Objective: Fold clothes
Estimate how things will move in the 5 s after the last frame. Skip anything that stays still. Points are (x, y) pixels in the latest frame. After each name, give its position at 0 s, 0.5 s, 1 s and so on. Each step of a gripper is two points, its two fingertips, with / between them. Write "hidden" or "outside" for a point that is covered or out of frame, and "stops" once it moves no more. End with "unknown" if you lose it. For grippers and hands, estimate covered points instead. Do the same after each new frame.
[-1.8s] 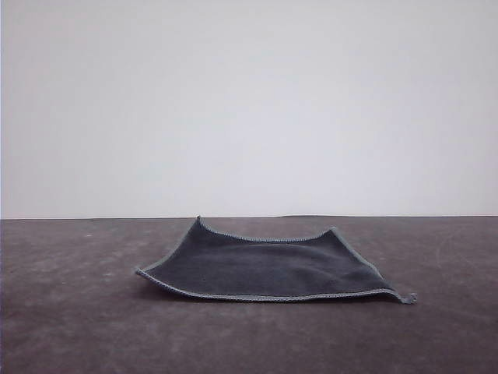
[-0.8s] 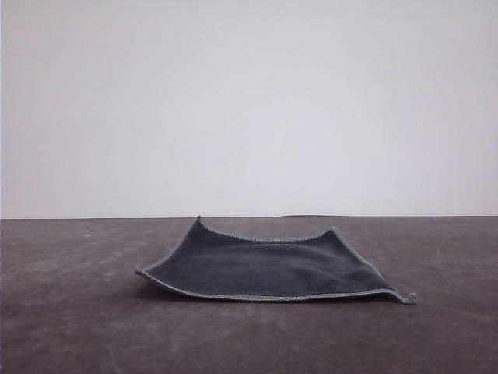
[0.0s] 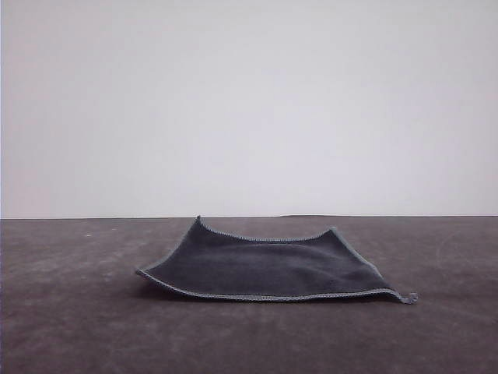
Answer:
robot's left gripper: outside (17, 125)/(17, 125) (4, 139)/(47, 115) (0, 142)/(45, 117) (17, 164)/(64, 136) (105, 197)/(140, 172) (164, 220)/(193, 200) (202, 241)/(231, 222) (207, 237)/(235, 219) (213, 228)/(214, 228) (201, 235)/(201, 235)
robot's right gripper: outside (476, 137)/(476, 137) (431, 131)/(463, 149) (431, 130)/(465, 150) (418, 143)/(455, 172) (375, 188)/(406, 208) (340, 212)/(364, 228) (325, 227)/(347, 244) (310, 232)/(321, 241) (317, 237)/(317, 237) (318, 230)/(318, 230)

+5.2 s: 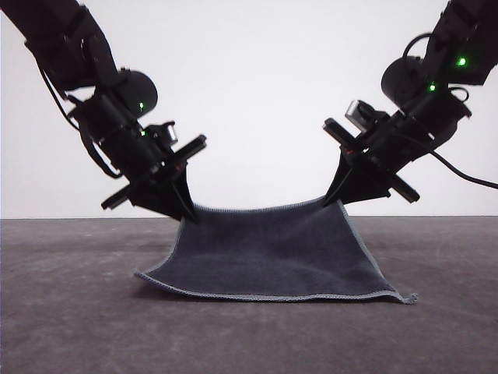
grey and purple cloth: (270, 256) (269, 250) (268, 259) (268, 267) (267, 273) (267, 273) (267, 273) (267, 273) (268, 273) (269, 272) (252, 264)
robot's left gripper: (198, 228)/(198, 228) (193, 215)/(194, 215) (188, 209)/(188, 209) (148, 229)/(171, 214) (101, 103)/(128, 75) (16, 69)/(47, 48) (15, 70)/(47, 49) (17, 69)/(48, 48) (16, 69)/(48, 48) (16, 69)/(49, 48) (21, 65)/(53, 44)
robot's right gripper: (319, 208)/(319, 208) (317, 195)/(317, 195) (327, 199)/(327, 199) (349, 181)/(362, 190) (402, 58)/(416, 71) (449, 21)/(463, 35) (414, 148)/(442, 165) (359, 224)/(383, 241) (348, 251)/(376, 274) (343, 267)/(343, 267) (325, 227)/(325, 227)

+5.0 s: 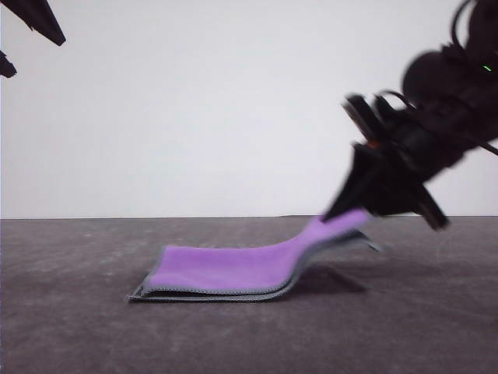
grey and purple cloth: (252, 264) (212, 242) (197, 260) stops
robot's left gripper: (21, 65)/(53, 44) (21, 65)/(53, 44) (21, 66)/(52, 44) (21, 66)/(52, 44) (21, 66)/(52, 45) (20, 67)/(20, 67) (21, 65)/(21, 65) outside outside outside outside
robot's right gripper: (325, 227)/(325, 227) (208, 181)/(208, 181) (152, 167)/(171, 196) (253, 116)/(276, 139) (369, 124)/(392, 134) (380, 134)/(381, 134) (380, 134)/(381, 134) (380, 134)/(381, 134) (380, 134)/(381, 134) (380, 133)/(381, 134) (430, 127)/(431, 127)

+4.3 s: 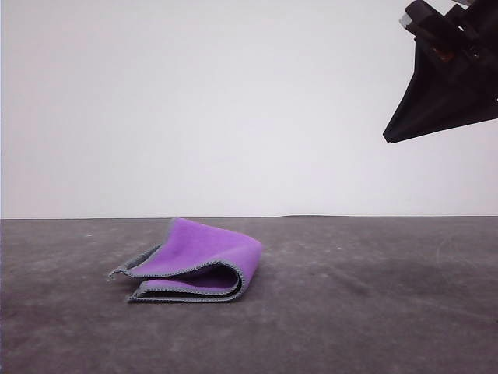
robot's right gripper: (380, 133)/(381, 134) (382, 134)/(383, 134) outside outside outside stops

